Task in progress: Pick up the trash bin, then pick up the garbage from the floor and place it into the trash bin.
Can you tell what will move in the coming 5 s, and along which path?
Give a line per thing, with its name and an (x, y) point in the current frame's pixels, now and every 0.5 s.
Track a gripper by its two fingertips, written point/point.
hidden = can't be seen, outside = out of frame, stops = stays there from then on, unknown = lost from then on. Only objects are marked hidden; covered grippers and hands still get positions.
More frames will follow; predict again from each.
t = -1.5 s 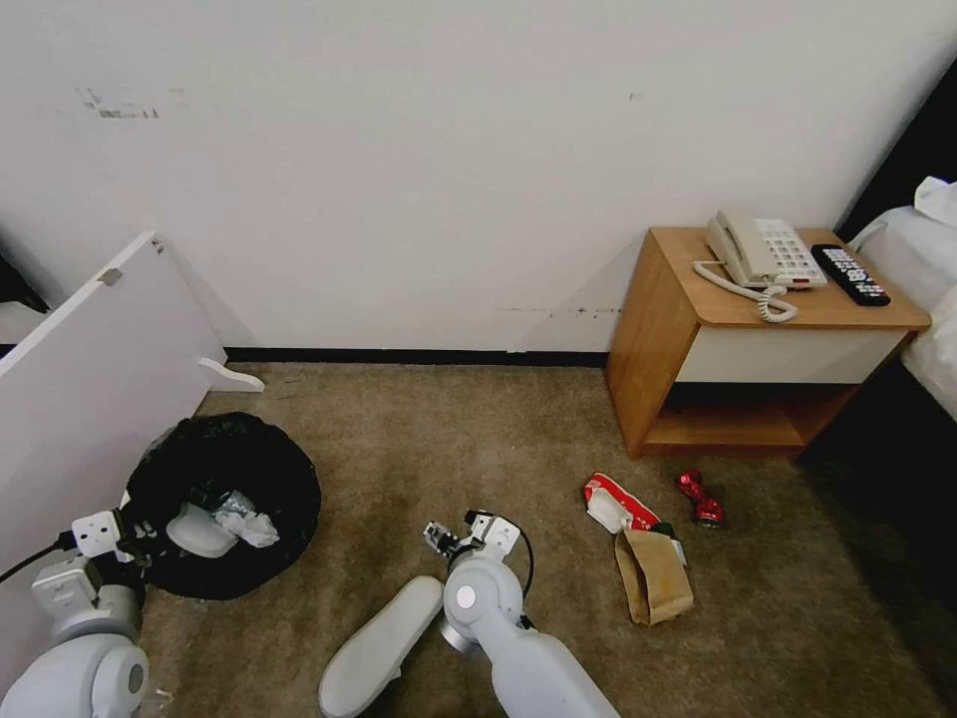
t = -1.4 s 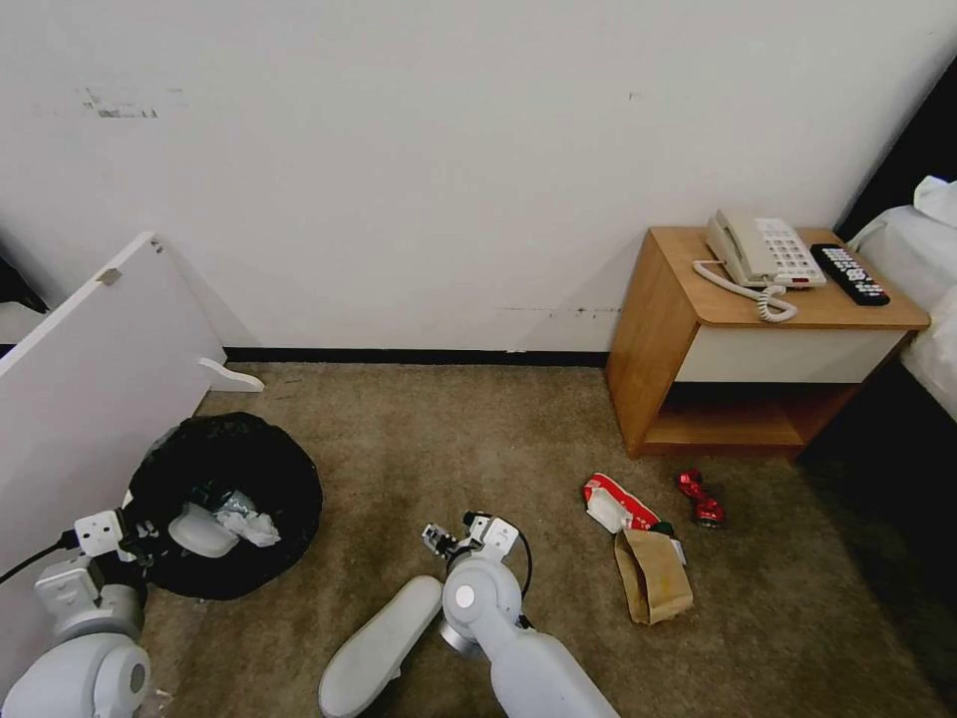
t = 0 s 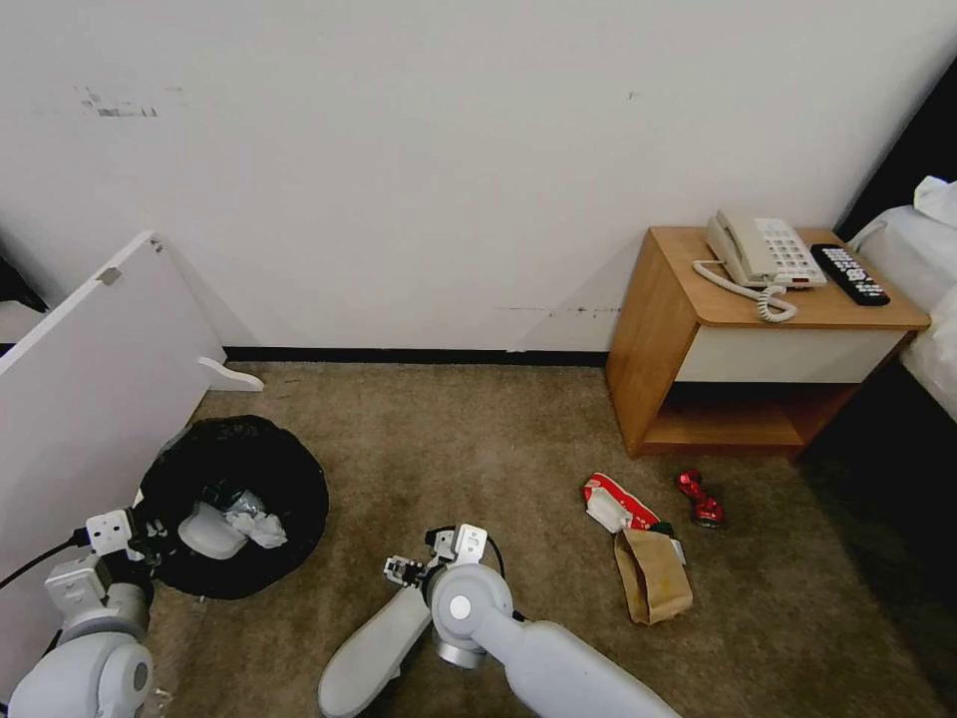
trash bin with black liner: (233, 507) (230, 510) (227, 513) (222, 517) (217, 521) (212, 524) (207, 527) (204, 530) (202, 534) (206, 533) (218, 528)
robot's left gripper: (151, 505)/(151, 505) (147, 511)/(147, 510) (148, 514)/(148, 514) (145, 517)/(145, 517) (133, 521)/(133, 521) (129, 522)/(129, 522) (124, 526)/(124, 526) (115, 534)/(115, 534) (119, 536)/(120, 536) (124, 534)/(125, 534) (137, 529)/(138, 529)
robot's right gripper: (446, 579)/(393, 563) (449, 600)/(394, 591) (464, 622)/(408, 612) (462, 628)/(407, 618) (447, 635)/(393, 626) (449, 630)/(397, 621) (446, 627)/(394, 620) (433, 627)/(381, 623) (428, 621)/(377, 620) (416, 609)/(385, 609) (410, 596)/(407, 596)

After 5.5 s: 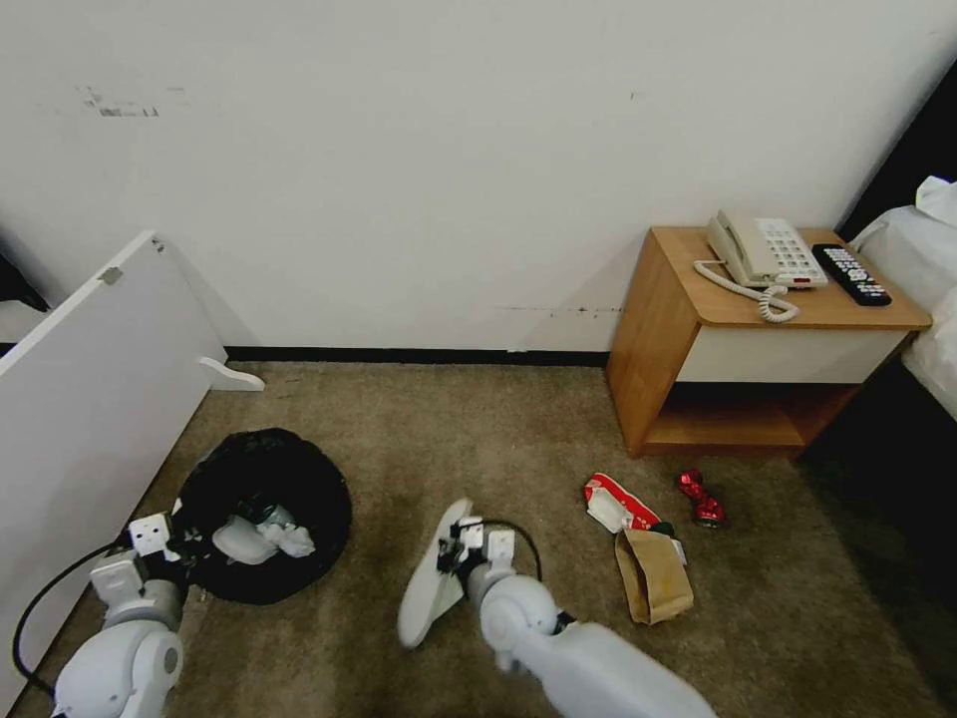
trash bin with black liner: (263, 516) (334, 514) (385, 510) (404, 503) (424, 495) (433, 514) (434, 551) (435, 588) (430, 567) (423, 533) (425, 512)
white slipper: (435, 574) (511, 465) (556, 389) (556, 363) (555, 338) (523, 343) (470, 368) (417, 393) (394, 401) (378, 405) (387, 419)
robot's left gripper: (195, 514)/(195, 514) (269, 507)/(269, 507) (344, 526)/(344, 526) (374, 526)/(375, 526) (374, 497)/(375, 497) (364, 503)/(364, 502) (364, 519)/(364, 519) (361, 568)/(361, 568) (353, 562)/(353, 562) (356, 530)/(356, 530) (360, 517)/(360, 517)
robot's right gripper: (447, 536)/(446, 536) (525, 436)/(524, 437) (560, 349)/(559, 349) (570, 332)/(568, 333) (560, 317)/(559, 318) (533, 329)/(531, 330) (496, 369)/(495, 371) (438, 408)/(437, 410) (366, 408)/(366, 410) (380, 422)/(379, 424) (390, 435)/(389, 437)

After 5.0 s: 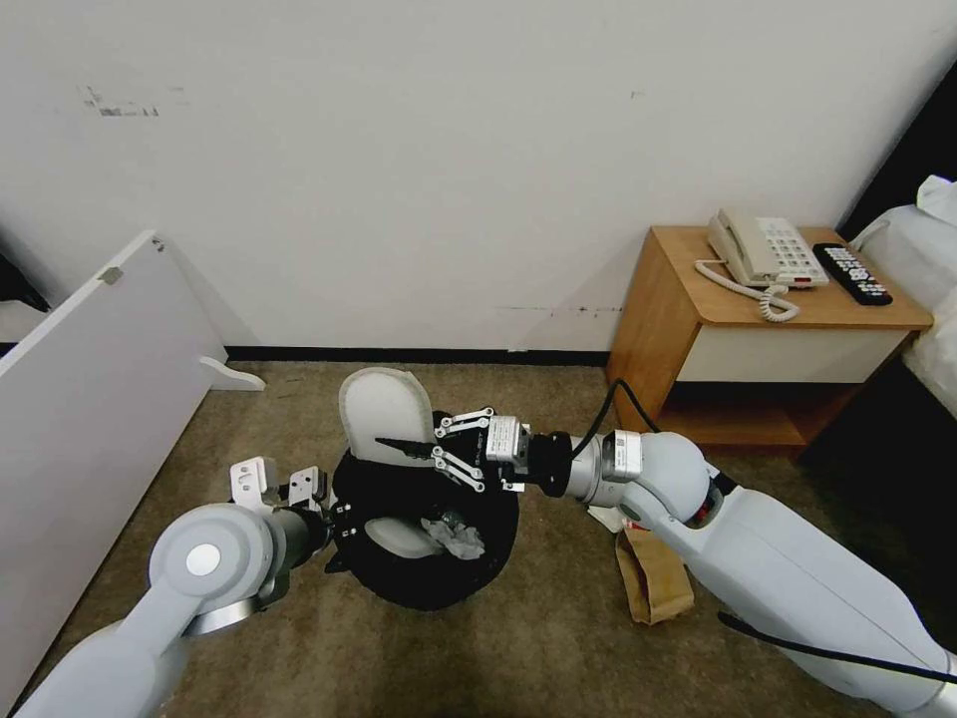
trash bin with black liner: (425, 512) (420, 494) (425, 484) (429, 474) (434, 471) (438, 471) (440, 470) (439, 471) (438, 473) (435, 481) (429, 489)
white slipper: (387, 419) (390, 395) (395, 405) (399, 415) (413, 429) (407, 444) (407, 456) (407, 461) (407, 466) (402, 483) (396, 492)
robot's left gripper: (360, 517)/(360, 517) (361, 508)/(362, 508) (365, 496)/(365, 496) (370, 489)/(370, 489) (373, 487)/(373, 487) (378, 487)/(378, 487) (381, 484)/(381, 484) (382, 487)/(382, 487) (379, 492)/(379, 492) (380, 506)/(380, 506) (370, 512)/(370, 512)
robot's right gripper: (390, 435)/(389, 437) (390, 399)/(389, 400) (375, 400)/(375, 402) (392, 420)/(392, 422) (411, 434)/(410, 435) (406, 431)/(402, 451) (408, 423)/(399, 473) (403, 410)/(390, 471) (395, 372)/(379, 437) (423, 364)/(405, 433) (432, 352)/(412, 422)

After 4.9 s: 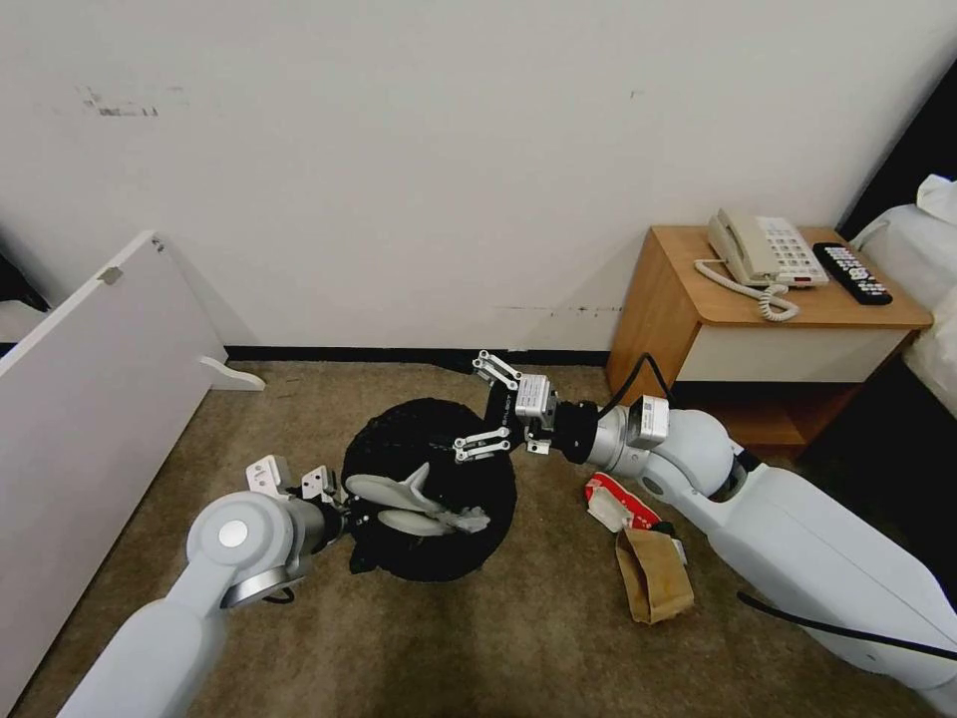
trash bin with black liner: (429, 489) (428, 488) (424, 482) (404, 495) (386, 501) (380, 497) (374, 497) (375, 495) stops
white slipper: (396, 492) (395, 491) (391, 483) (375, 499) (360, 506) (355, 502) (350, 501) (350, 501) (354, 498) stops
robot's left gripper: (372, 514)/(372, 514) (371, 509)/(371, 509) (367, 505)/(368, 505) (341, 524)/(342, 524) (325, 525)/(325, 525) (317, 517)/(317, 517) (316, 518)/(316, 518) (318, 519)/(318, 519) stops
robot's right gripper: (431, 357)/(411, 427) (436, 332)/(414, 403) (490, 286)/(458, 353) (545, 329)/(504, 378) (581, 408)/(527, 437) (619, 479)/(562, 485) (650, 531)/(589, 522) (699, 543)/(633, 539) (714, 550)/(649, 547) (707, 563)/(644, 559) (707, 570)/(646, 566)

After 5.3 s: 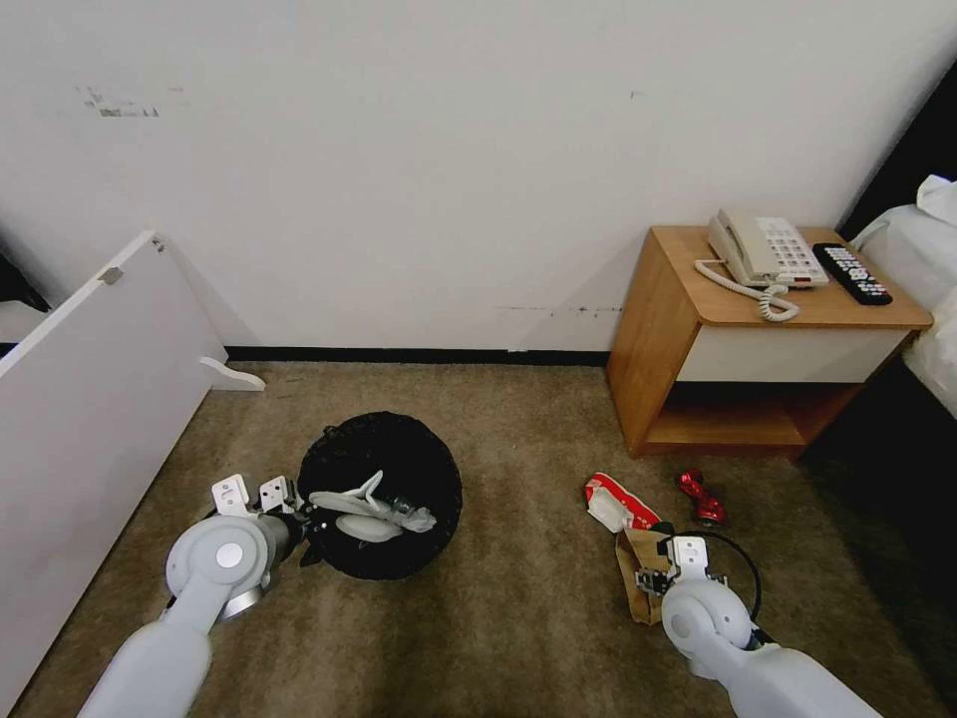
trash bin with black liner: (380, 495) (374, 498) (369, 500) (366, 499) (365, 496) (361, 492) (359, 490) (361, 489) (370, 488) (379, 490) (390, 492)
white slipper: (357, 501) (352, 504) (347, 506) (344, 506) (342, 504) (339, 500) (338, 500) (342, 500) (352, 498) (362, 499) (377, 513)
brown paper bag: (653, 576) (653, 576) (652, 575) (652, 573) (652, 574) (648, 573) (638, 572) (638, 573) (642, 536) (620, 486) (578, 406)
robot's right gripper: (709, 575)/(649, 571) (714, 579)/(654, 575) (693, 572)/(635, 566) (697, 567)/(637, 562) (698, 573)/(640, 567) (681, 572)/(626, 566) (660, 569)/(626, 565) (650, 568)/(644, 568) (658, 533)/(658, 533) (637, 478)/(637, 478) (611, 432)/(611, 432)

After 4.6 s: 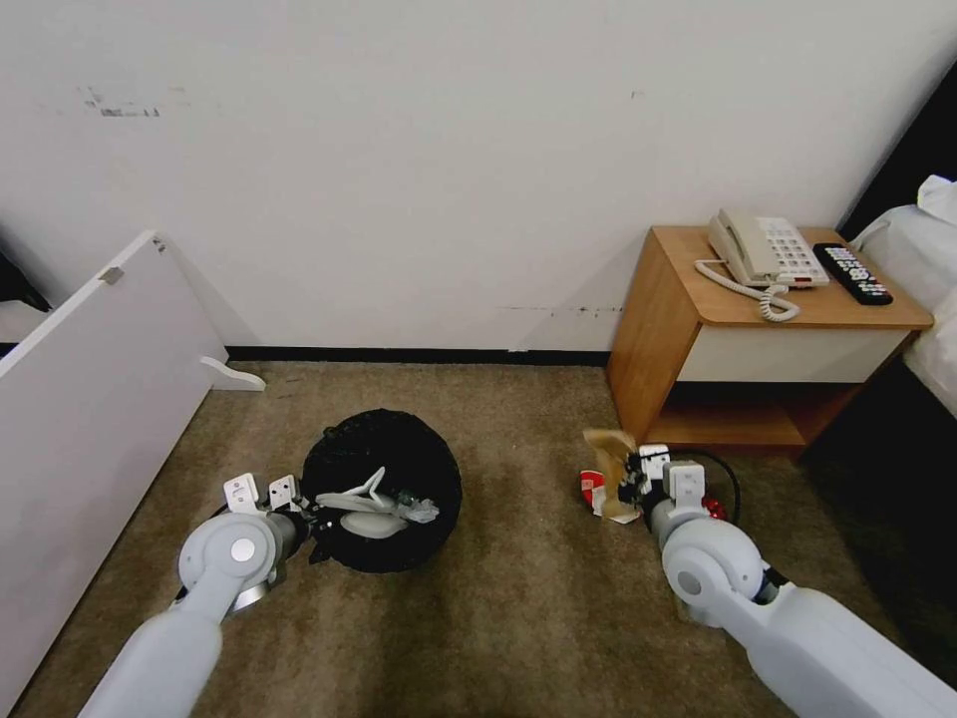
trash bin with black liner: (381, 491) (392, 492) (410, 491) (426, 479) (432, 458) (435, 453) (436, 453) (438, 452) (438, 450) stops
white slipper: (363, 500) (380, 516) (398, 527) (413, 519) (428, 494) (434, 492) stops
brown paper bag: (615, 476) (568, 389) (513, 325) (452, 316) (426, 355) (435, 401) (422, 403) (409, 406) (409, 409) (417, 412) (423, 414)
robot's left gripper: (330, 517)/(330, 516) (334, 515)/(335, 514) (342, 510)/(342, 510) (369, 498)/(370, 498) (383, 490)/(383, 490) (390, 491)/(390, 491) (392, 491)/(392, 491) (388, 491)/(389, 491) (391, 485)/(391, 485) stops
robot's right gripper: (634, 472)/(634, 472) (606, 421)/(605, 422) (563, 342)/(563, 342) (469, 303)/(468, 303) (448, 350)/(447, 350) (456, 395)/(455, 395) (438, 405)/(438, 405) (421, 397)/(421, 397) (427, 395)/(420, 405) (442, 389)/(414, 427) (437, 389)/(403, 436)

